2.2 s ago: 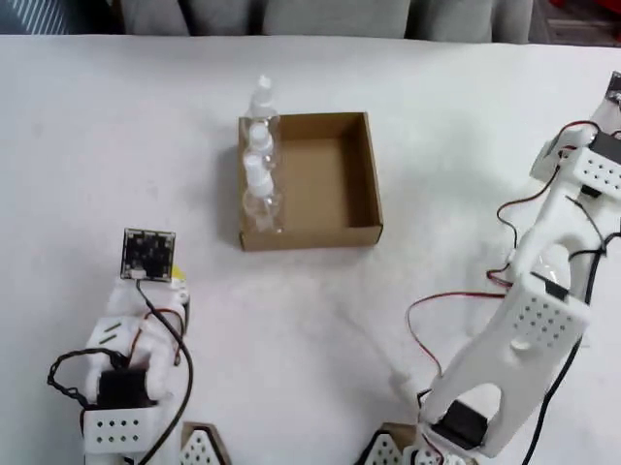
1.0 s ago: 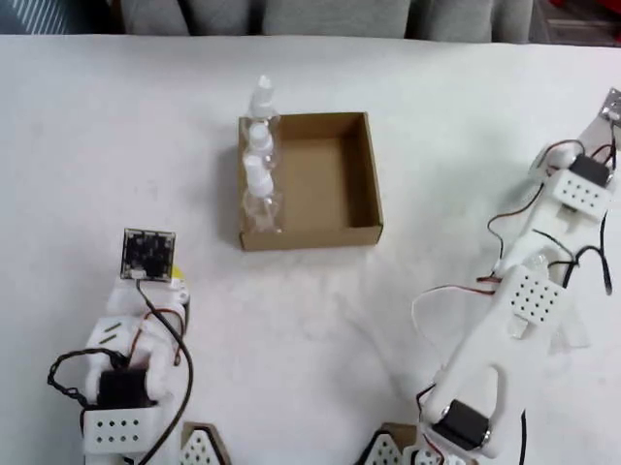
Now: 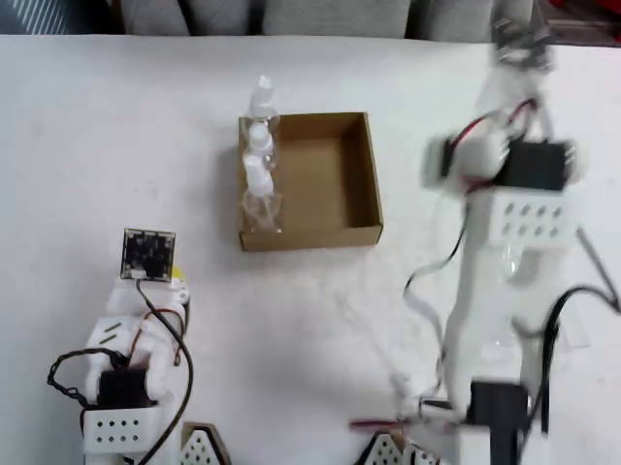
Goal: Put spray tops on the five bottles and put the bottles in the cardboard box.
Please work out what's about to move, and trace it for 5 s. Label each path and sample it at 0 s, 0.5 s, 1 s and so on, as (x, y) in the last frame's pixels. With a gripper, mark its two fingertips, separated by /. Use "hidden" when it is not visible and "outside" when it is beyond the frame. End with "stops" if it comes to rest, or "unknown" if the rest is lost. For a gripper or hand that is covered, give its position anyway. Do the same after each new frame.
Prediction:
left gripper: (165, 264)/(173, 264) (176, 268)/(184, 270) (187, 273)/(195, 276) (207, 281)/(220, 285) (238, 294)/(267, 299) (270, 307)/(313, 313) (274, 314)/(315, 318) (272, 318)/(307, 321) (275, 320)/(299, 325) (272, 319)/(285, 325) (270, 315)/(281, 320)
right gripper: (497, 160)/(482, 158) (426, 218)/(413, 220) (355, 277)/(344, 282) (323, 305)/(313, 311) (351, 287)/(340, 293) (379, 270)/(366, 274) (384, 266)/(372, 270) (387, 266)/(374, 270) (401, 264)/(388, 266) (473, 249)/(456, 247) (508, 248)/(482, 243)

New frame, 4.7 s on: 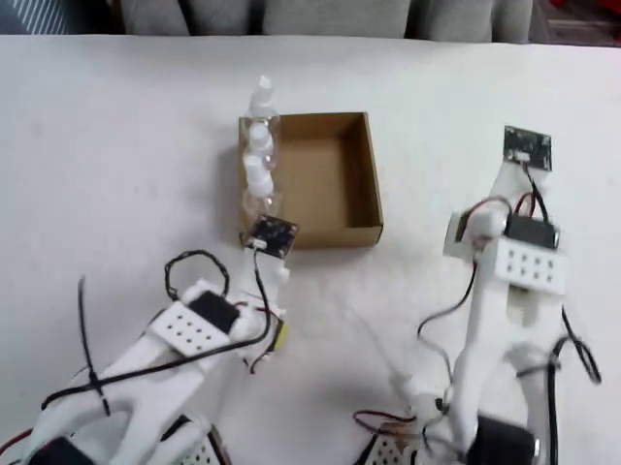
clear plastic bottle: hidden hidden hidden hidden hidden hidden hidden hidden hidden (519, 254) (511, 266)
right gripper: (500, 242)/(482, 238) (514, 252)/(481, 246) (527, 259)/(493, 251) (526, 272)/(495, 264) (522, 278)/(490, 268) (513, 277)/(480, 268) (507, 278)/(472, 267) (507, 278)/(472, 267) (503, 272)/(465, 262) (529, 253)/(490, 243) (539, 248)/(501, 237)

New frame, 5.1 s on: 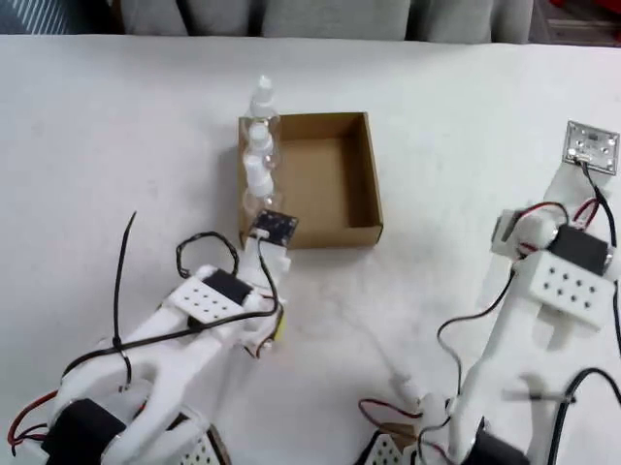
clear plastic bottle: (509, 269) (464, 206) (407, 216) (350, 225) (316, 231) (318, 232) (319, 232) (319, 233) (318, 236) (327, 232) (349, 220)
white spray top: hidden (250, 257) (231, 164) (212, 72) (224, 32) (275, 87) (300, 122) (316, 172) (309, 189) (319, 184) (345, 177)
left gripper: (268, 312)/(279, 316) (247, 274)/(264, 280) (223, 169)/(256, 172) (199, 63)/(247, 65) (208, 18)/(265, 20) (261, 72)/(310, 78) (288, 108)/(332, 117) (304, 165)/(343, 176) (295, 183)/(336, 196) (292, 194)/(340, 220) (283, 218)/(326, 242)
right gripper: (539, 248)/(501, 236) (502, 194)/(460, 170) (418, 207)/(412, 181) (334, 220)/(364, 193) (285, 229)/(334, 201) (289, 234)/(335, 203) (290, 236)/(336, 204) (291, 237)/(338, 207) (290, 239)/(336, 210) (297, 230)/(345, 209) (321, 211)/(372, 196)

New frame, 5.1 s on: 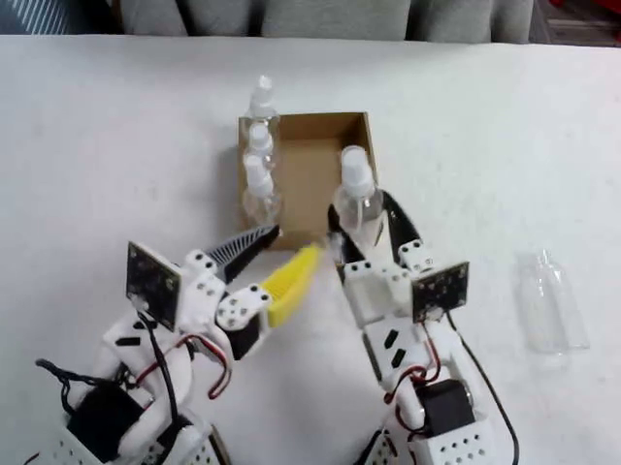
clear plastic bottle: (358, 215) (360, 208) (335, 232) (331, 233) (328, 234) (330, 232) (347, 207) (356, 177) (353, 151) (350, 129) (345, 125)
white spray top: (356, 174) (376, 177) (343, 192) (346, 199) (349, 206) (355, 211) (372, 190) (372, 154) (364, 119) (357, 90) (350, 88)
left gripper: (279, 227)/(318, 245) (336, 287)/(337, 292) (328, 274)/(332, 286) (328, 275)/(332, 287) (328, 277)/(333, 288) (330, 280)/(334, 290) (318, 281)/(321, 286) (217, 264)/(226, 268) (192, 262)/(200, 266) (172, 262)/(180, 264) (172, 262)/(180, 264)
right gripper: (331, 204)/(382, 190) (339, 196)/(394, 184) (309, 226)/(360, 211) (309, 227)/(361, 213) (309, 228)/(363, 216) (312, 226)/(369, 215) (330, 200)/(388, 195) (337, 166)/(387, 160) (334, 136)/(381, 132) (331, 111)/(375, 108) (327, 108)/(370, 106)

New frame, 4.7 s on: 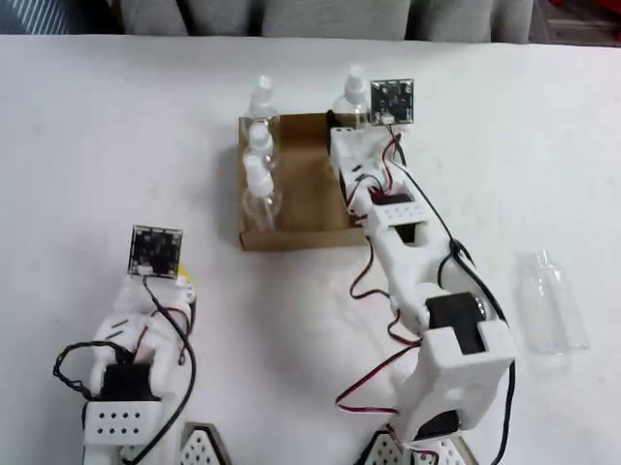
right gripper: (329, 109)/(373, 107) (325, 108)/(368, 106) (325, 108)/(368, 106) (325, 110)/(368, 108) (326, 116)/(369, 112) (326, 122)/(373, 115) (326, 122)/(393, 116) (324, 124)/(402, 116) (324, 123)/(412, 115) (327, 115)/(422, 110) (334, 100)/(436, 98)

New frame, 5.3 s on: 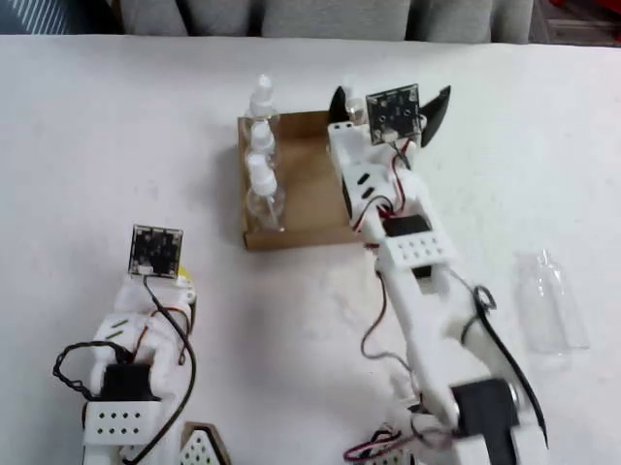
left gripper: (172, 262)/(180, 264) (172, 262)/(180, 264) (172, 262)/(180, 264) (172, 262)/(180, 264) (172, 262)/(180, 264) (172, 262)/(180, 264) (179, 275)/(187, 278) (258, 315)/(262, 322) (307, 365)/(307, 378) (355, 411)/(350, 429) (365, 407)/(361, 422)
right gripper: (340, 86)/(450, 85) (414, 165)/(499, 170) (496, 253)/(550, 264) (544, 293)/(559, 294) (573, 307)/(547, 292) (581, 297)/(554, 282) (594, 313)/(565, 296) (619, 329)/(600, 308) outside outside outside

